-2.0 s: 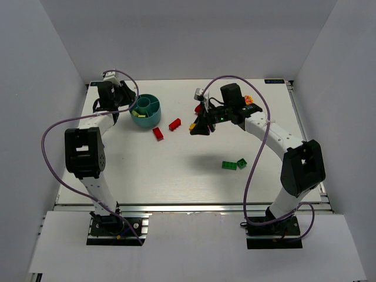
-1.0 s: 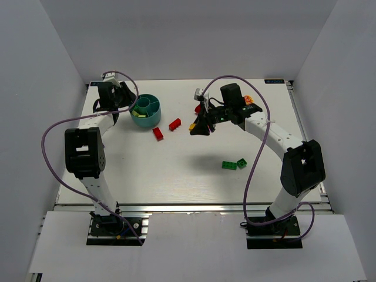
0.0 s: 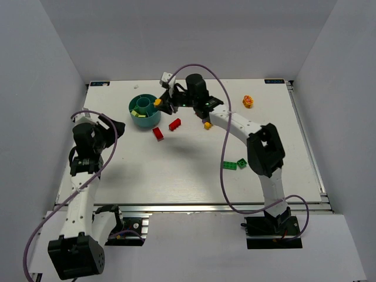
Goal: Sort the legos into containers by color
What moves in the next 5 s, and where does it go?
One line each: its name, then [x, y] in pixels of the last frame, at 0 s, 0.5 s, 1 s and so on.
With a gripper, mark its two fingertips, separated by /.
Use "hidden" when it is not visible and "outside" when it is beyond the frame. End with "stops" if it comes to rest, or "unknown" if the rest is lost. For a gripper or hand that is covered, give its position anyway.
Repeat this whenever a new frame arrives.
small yellow brick: [157, 103] [151, 104] [150, 104] [151, 112] [152, 115] stops
robot's left gripper: [111, 133]/[123, 123] [100, 145]/[114, 133] [99, 148]/[114, 136] [98, 148]/[113, 136] [103, 145]/[116, 135] [126, 144]/[134, 136] [132, 144]/[139, 135] [139, 144]/[148, 136] [137, 141]/[146, 131] [137, 138]/[146, 129] [137, 136]/[145, 127]
robot's right gripper: [156, 107]/[158, 101] [149, 108]/[152, 103] [148, 106]/[151, 101] [148, 109]/[154, 101] [150, 114]/[158, 102] [194, 100]/[199, 91] [234, 107]/[247, 102] [240, 103]/[253, 99] [241, 102]/[254, 99] [243, 104]/[255, 101] [245, 102]/[252, 100]

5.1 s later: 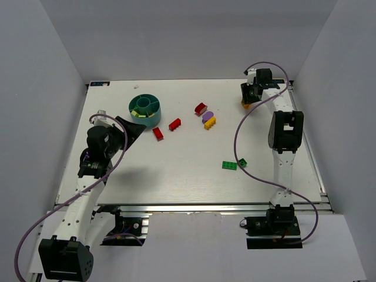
orange patterned round brick: [246, 103] [236, 98] [196, 117] [177, 126] [169, 135] [162, 134] [156, 127] [146, 109] [146, 110] [146, 108] [146, 106]
robot's left gripper: [137, 135]/[145, 126] [140, 131]/[148, 123] [148, 133]/[154, 126] [150, 135]/[156, 129] [151, 137]/[157, 131] [155, 138]/[160, 133] [154, 131]/[157, 128] [139, 106]/[144, 103] [139, 109]/[145, 106] stops
robot's right gripper: [243, 102]/[250, 100] [233, 99]/[239, 95] [195, 121]/[197, 112] [178, 131]/[178, 121] [170, 138]/[169, 128] [161, 140]/[160, 130] [160, 143]/[159, 123] [187, 122]/[187, 122] [183, 118]/[183, 118] [186, 118]/[186, 118] [187, 117]/[187, 117]

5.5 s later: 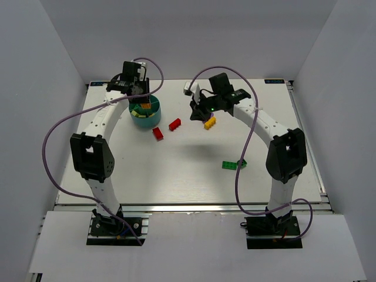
orange patterned round brick: [146, 104] [148, 105] [151, 106] [153, 107] stops
purple rounded brick: [207, 117] [207, 117] [207, 117] [207, 117] [207, 117] [207, 117] [207, 117] [207, 117] [207, 117] [207, 118] [203, 124]
robot's left gripper: [142, 101]/[148, 101] [151, 94]/[157, 95] [150, 97]/[157, 99] [150, 103]/[156, 105] [145, 97]/[162, 100] [124, 112]/[142, 105] [123, 130]/[138, 119] [124, 129]/[138, 118] [125, 129]/[139, 117] [144, 126]/[155, 116] [175, 128]/[184, 122]
robot's right gripper: [190, 119]/[191, 118] [197, 119]/[197, 119] [198, 118]/[198, 118] [198, 119]/[199, 118] [198, 122]/[204, 112] [205, 113]/[215, 111] [204, 119]/[215, 119] [203, 126]/[214, 128] [206, 123]/[216, 124] [213, 124]/[217, 124] [208, 125]/[211, 122]

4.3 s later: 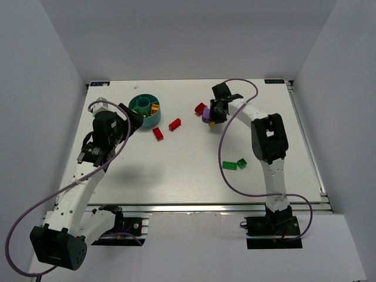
purple rounded brick: [206, 116] [207, 120] [197, 127] [192, 131] [192, 131] [191, 132] [188, 134] [164, 115] [130, 87] [124, 102] [122, 109]
long yellow brick: [213, 120] [214, 123] [203, 125] [197, 126] [197, 127] [196, 127] [194, 127] [196, 123] [199, 120] stops
robot's left gripper: [129, 127]/[142, 116] [162, 128]/[172, 120] [180, 125]/[189, 121] [183, 129]/[191, 126] [181, 130]/[190, 128] [178, 133]/[188, 130] [184, 130]/[188, 129] [148, 113]/[153, 110] [122, 86]/[128, 83] [117, 100]/[124, 98] [117, 107]/[124, 105]
robot's right gripper: [211, 123]/[215, 123] [213, 127]/[217, 126] [200, 132]/[203, 128] [198, 133]/[200, 129] [197, 135]/[200, 131] [197, 133]/[200, 129] [195, 134]/[198, 130] [202, 126]/[205, 122] stops

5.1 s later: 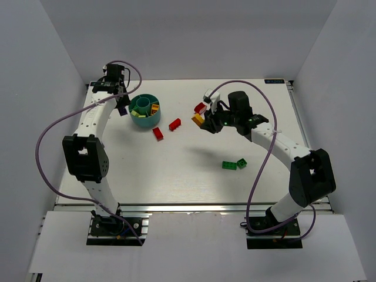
purple rounded brick: [122, 110] [125, 105] [144, 87] [146, 81] [147, 82] [148, 89] [148, 92] [149, 95] [150, 98] [148, 99] [147, 99]
long yellow brick: [198, 120] [198, 120] [199, 122] [200, 122] [201, 121] [202, 122] stops
robot's left gripper: [117, 106]/[124, 105] [120, 102]/[127, 99] [139, 86]/[143, 80] [141, 82]/[144, 75] [141, 84]/[143, 78] [142, 90]/[144, 84] [142, 94]/[145, 88] [142, 97]/[145, 90] [142, 100]/[145, 94] [139, 100]/[143, 94] [139, 100]/[143, 94]
robot's right gripper: [200, 126]/[203, 122] [201, 126]/[203, 122] [201, 127]/[204, 124] [202, 127]/[205, 123] [203, 127]/[206, 123] [204, 127]/[207, 124] [206, 127]/[208, 124] stops

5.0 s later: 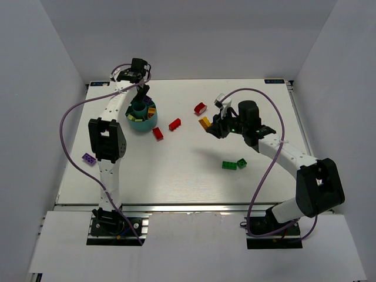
long yellow brick: [205, 123] [205, 125] [201, 125] [182, 124] [166, 123] [163, 126] [161, 128] [149, 118] [148, 110] stops
robot's left gripper: [139, 100]/[143, 94] [138, 99]/[143, 91] [140, 85]/[141, 83] [137, 105]/[149, 97] [146, 126]/[156, 120] [153, 126]/[160, 121] [156, 125]/[160, 123] [142, 114]/[148, 111] [140, 103]/[147, 100] [143, 106]/[149, 104] [143, 107]/[149, 105]
robot's right gripper: [206, 129]/[209, 126] [207, 130]/[210, 127] [205, 132]/[207, 129] [184, 127]/[185, 122] [169, 125]/[169, 120] [164, 130]/[164, 125] [162, 132]/[162, 126] [172, 132]/[176, 115] [192, 129]/[192, 129] [196, 128]/[196, 128] [197, 129]/[197, 129]

